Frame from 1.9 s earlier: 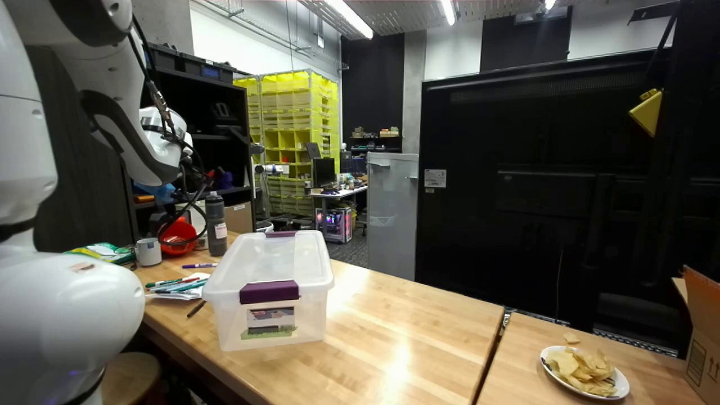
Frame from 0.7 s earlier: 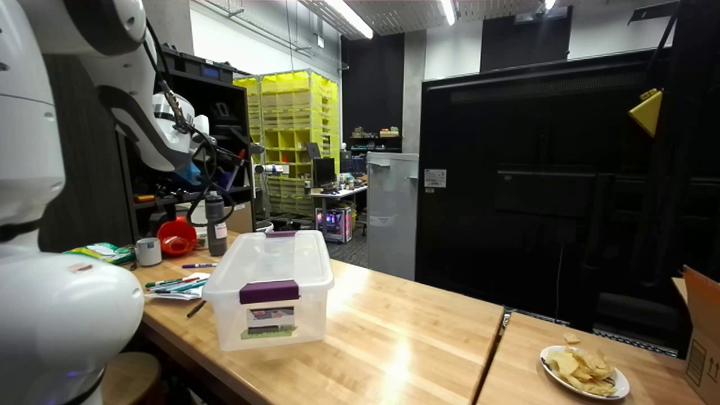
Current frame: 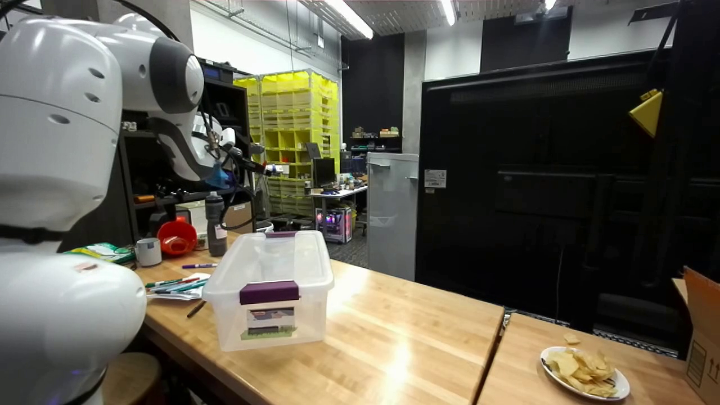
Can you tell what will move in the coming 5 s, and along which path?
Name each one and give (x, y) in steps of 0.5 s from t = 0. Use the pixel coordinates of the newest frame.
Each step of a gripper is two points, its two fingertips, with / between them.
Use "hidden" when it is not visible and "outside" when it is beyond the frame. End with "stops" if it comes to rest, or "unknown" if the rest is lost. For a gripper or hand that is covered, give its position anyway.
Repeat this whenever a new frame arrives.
gripper: (271, 173)/(269, 173) (274, 173)/(272, 172) (282, 178)/(281, 178) (281, 178)/(280, 178) (284, 183)/(283, 183) (288, 193)/(287, 193) (284, 201)/(284, 202) (286, 204)/(285, 204) (290, 207)/(290, 207) (291, 204)/(291, 205) (294, 201)/(293, 202)

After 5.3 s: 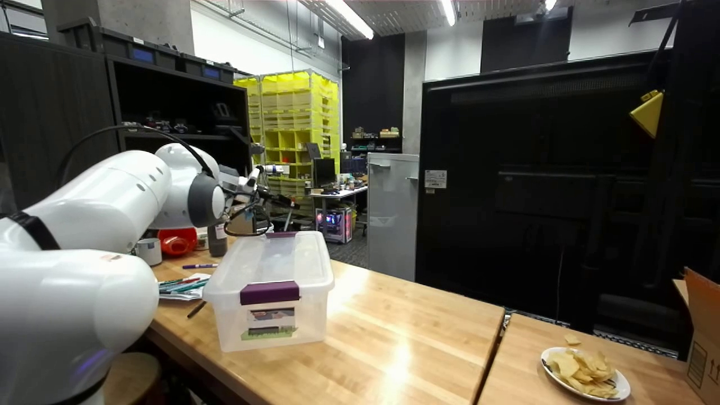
gripper: (300, 206)/(300, 207) (294, 200)/(292, 201) (287, 195)/(285, 196) (287, 194)/(285, 194) (276, 190)/(275, 190) (274, 193)/(274, 193) (279, 196)/(279, 196) (281, 197)/(281, 197) stops

